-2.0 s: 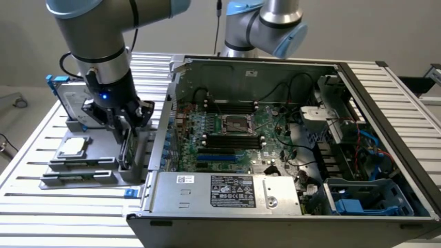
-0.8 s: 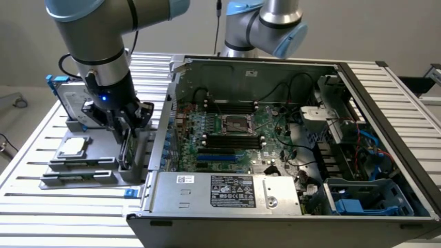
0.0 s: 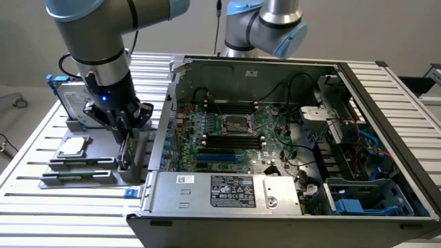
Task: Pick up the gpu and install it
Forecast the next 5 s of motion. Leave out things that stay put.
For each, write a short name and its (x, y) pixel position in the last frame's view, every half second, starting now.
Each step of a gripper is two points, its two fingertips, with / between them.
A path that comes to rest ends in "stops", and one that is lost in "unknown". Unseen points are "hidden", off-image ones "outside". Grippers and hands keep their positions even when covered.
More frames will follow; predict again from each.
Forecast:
graphics card: (128, 145) (128, 145) (128, 145) (127, 144) (127, 143) (126, 140) (124, 135) (122, 130) (120, 122) (117, 113) (114, 105)
gripper: (132, 135)/(125, 134) (132, 135)/(125, 134) (132, 135)/(125, 134) (131, 132)/(124, 132) (131, 129)/(123, 129) (130, 126)/(122, 126) (129, 122)/(121, 122) (127, 117)/(119, 116) (124, 109)/(116, 108) (121, 100)/(113, 100) (118, 92)/(109, 91)

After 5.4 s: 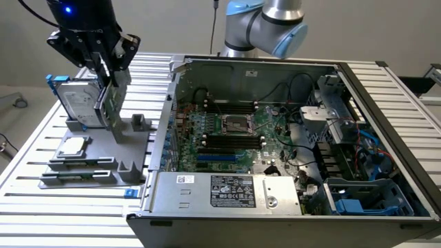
graphics card: (112, 99) (118, 88) (124, 78) (134, 73) (147, 71) (160, 71) (173, 72) (186, 74) (200, 78) (214, 81) (227, 85)
gripper: (116, 84)/(107, 84) (118, 74)/(108, 73) (126, 63)/(116, 62) (137, 55)/(127, 55) (150, 54)/(140, 53) (164, 53)/(154, 52) (178, 53)/(168, 52) (191, 54)/(181, 53) (204, 58)/(195, 57) (217, 61)/(208, 61) (230, 65)/(221, 64)

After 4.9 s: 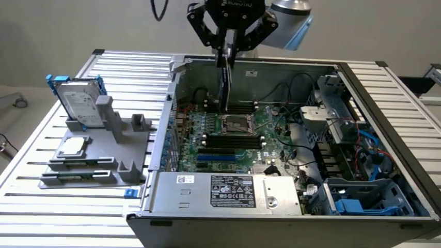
graphics card: (225, 84) (234, 87) (243, 90) (245, 92) (246, 93) (246, 93) (246, 93) (246, 93) (246, 94) stops
gripper: (227, 64)/(218, 63) (239, 68)/(231, 68) (247, 72)/(238, 72) (249, 76)/(240, 76) (249, 78)/(240, 77) (249, 78)/(241, 77) (249, 78)/(241, 77) (249, 78)/(241, 77) (250, 78)/(241, 77) (249, 79)/(240, 79) (247, 81)/(239, 81)

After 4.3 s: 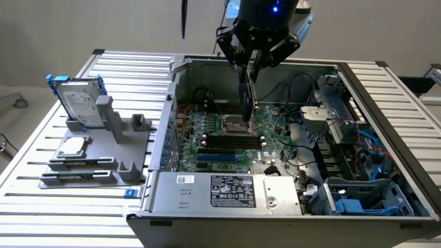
graphics card: (247, 94) (246, 96) (245, 98) (243, 99) (242, 100) (240, 101) (239, 102) (237, 103) (235, 104) (233, 106) (232, 107)
gripper: (250, 79)/(241, 78) (248, 80)/(240, 80) (246, 83)/(238, 83) (245, 85)/(237, 86) (243, 87)/(236, 89) (242, 89)/(235, 91) (240, 91)/(234, 93) (239, 93)/(233, 96) (238, 95)/(232, 98) (237, 98)/(232, 101) (236, 100)/(231, 104)

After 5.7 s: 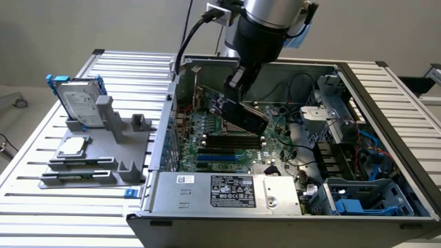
gripper: (235, 103)/(231, 107) (234, 104)/(231, 109) (234, 104)/(232, 109) (234, 103)/(232, 108) (234, 101)/(233, 107) (235, 101)/(234, 107) (237, 102)/(237, 108) (240, 103)/(240, 109) (238, 106)/(239, 112) (235, 108)/(236, 114) (235, 110)/(235, 116)

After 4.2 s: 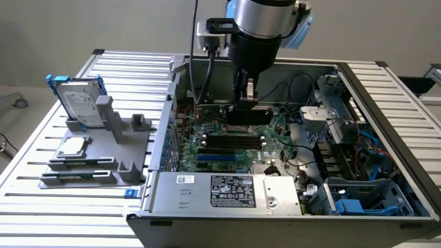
graphics card: (234, 114) (233, 116) (233, 117) (232, 119) (232, 121) (231, 126) (230, 130) (229, 134) (228, 136) stops
gripper: (236, 107)/(237, 113) (235, 109)/(235, 115) (235, 110)/(235, 116) (235, 110)/(235, 116) (234, 113)/(235, 119) (233, 118)/(233, 124) (232, 122)/(233, 128) (231, 125)/(232, 131) (230, 127)/(231, 133) stops

